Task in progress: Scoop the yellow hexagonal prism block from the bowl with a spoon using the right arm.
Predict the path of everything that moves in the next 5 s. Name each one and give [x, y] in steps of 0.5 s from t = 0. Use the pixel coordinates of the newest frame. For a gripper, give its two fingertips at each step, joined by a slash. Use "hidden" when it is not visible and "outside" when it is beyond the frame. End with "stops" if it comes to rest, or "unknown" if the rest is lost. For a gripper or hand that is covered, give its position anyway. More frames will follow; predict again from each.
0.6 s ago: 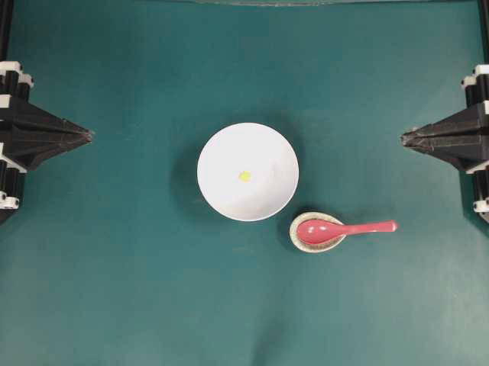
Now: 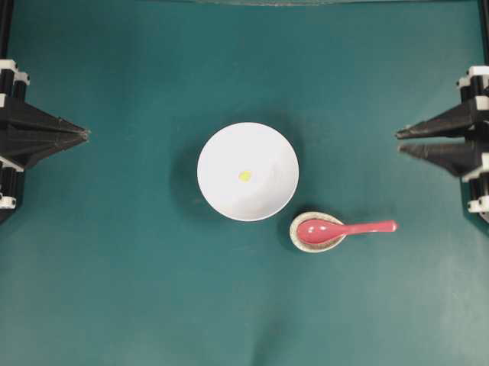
red spoon: [344, 230] [344, 230] [344, 230] [344, 230] [344, 230] [343, 231] [342, 231] [338, 233] [324, 221] [308, 191] [294, 174]
robot's right gripper: [406, 164]/[403, 122] [384, 198]/[377, 146] [370, 225]/[361, 178] [365, 243]/[359, 200] [362, 247]/[357, 206] [362, 248]/[357, 207] [359, 243]/[356, 212] [356, 245]/[353, 218] [342, 232]/[341, 205] [321, 194]/[323, 168] [299, 183]/[303, 158]

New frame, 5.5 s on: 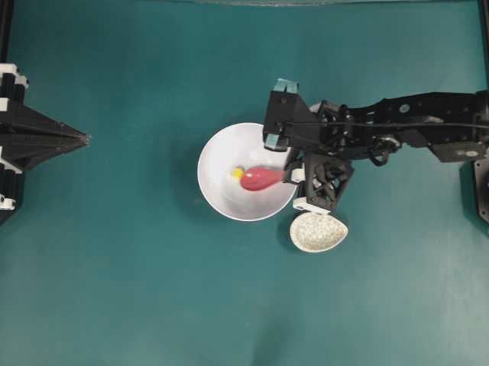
red spoon: [277, 177] [255, 171] [267, 169] [284, 168] [297, 168] [294, 170] [283, 170] [262, 167] [248, 163] [245, 160] [253, 144]
yellow hexagonal block: [238, 174] [249, 173] hidden hidden [252, 174] [252, 174] [245, 173] [226, 169] [213, 164] [213, 161] [222, 145]
robot's right gripper: [285, 187]/[290, 163] [260, 179]/[265, 154] [263, 175]/[268, 149] [300, 174]/[304, 147] [303, 177]/[307, 151] [300, 179]/[303, 154] [295, 180]/[298, 155] [268, 175]/[272, 149] [252, 169]/[257, 144] [250, 167]/[256, 141] [268, 153]/[273, 125]

